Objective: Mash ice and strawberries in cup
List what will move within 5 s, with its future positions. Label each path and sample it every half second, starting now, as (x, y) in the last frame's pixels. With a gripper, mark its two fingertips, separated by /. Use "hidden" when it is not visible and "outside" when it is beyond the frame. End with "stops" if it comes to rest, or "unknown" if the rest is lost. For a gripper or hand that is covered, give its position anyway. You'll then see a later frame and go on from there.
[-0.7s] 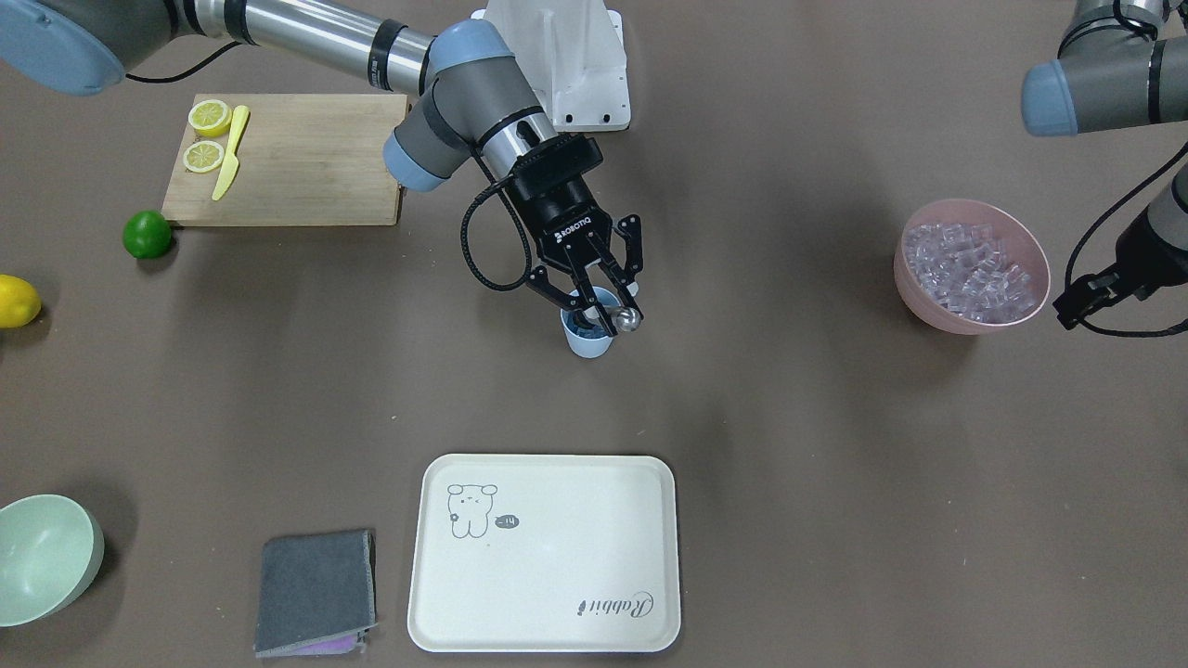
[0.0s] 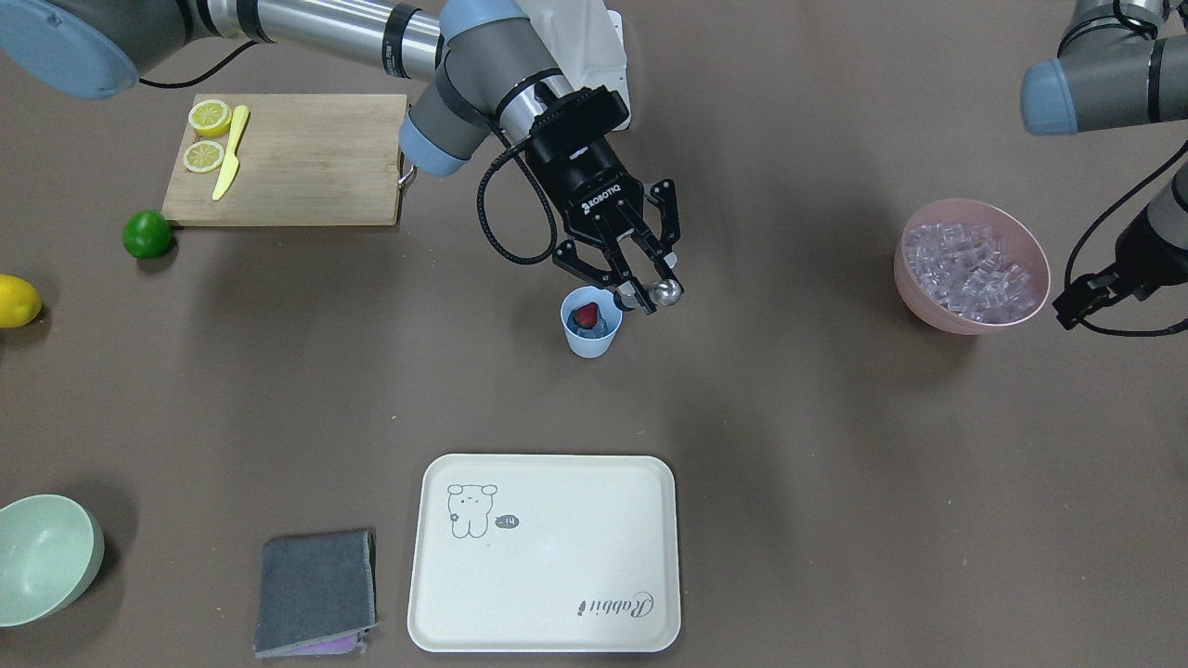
steel muddler with black tip: (642, 295) (491, 341) (339, 387) (208, 414) (131, 385) (105, 374) (109, 374) (113, 373) (125, 381) (132, 388) (133, 388)
robot's left gripper: (1136, 295)/(1068, 321) (1138, 297)/(1069, 323) (1150, 311)/(1074, 333) (1130, 328)/(1050, 342) (1098, 336)/(1015, 343) (1068, 345)/(985, 348) (1052, 356)/(968, 358) stops
robot's right gripper: (682, 300)/(660, 315) (675, 302)/(648, 319) (443, 438)/(413, 451) (184, 468)/(158, 472) (119, 438)/(94, 439) (118, 421)/(94, 422) (124, 424)/(101, 425) (124, 427)/(100, 427) (125, 432)/(79, 432) (127, 433)/(44, 432) (27, 386)/outside

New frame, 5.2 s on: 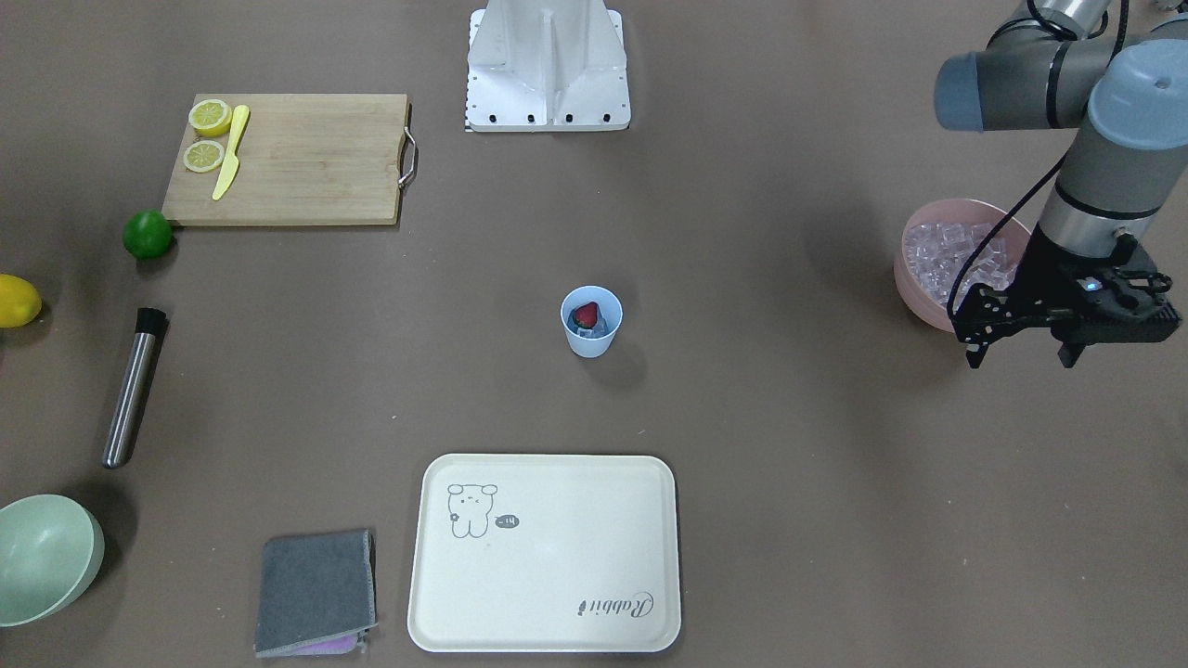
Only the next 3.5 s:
robot's left gripper: (1063, 363)/(976, 363) (1180, 369)/(1083, 373) outside/(1166, 358) outside outside outside stops

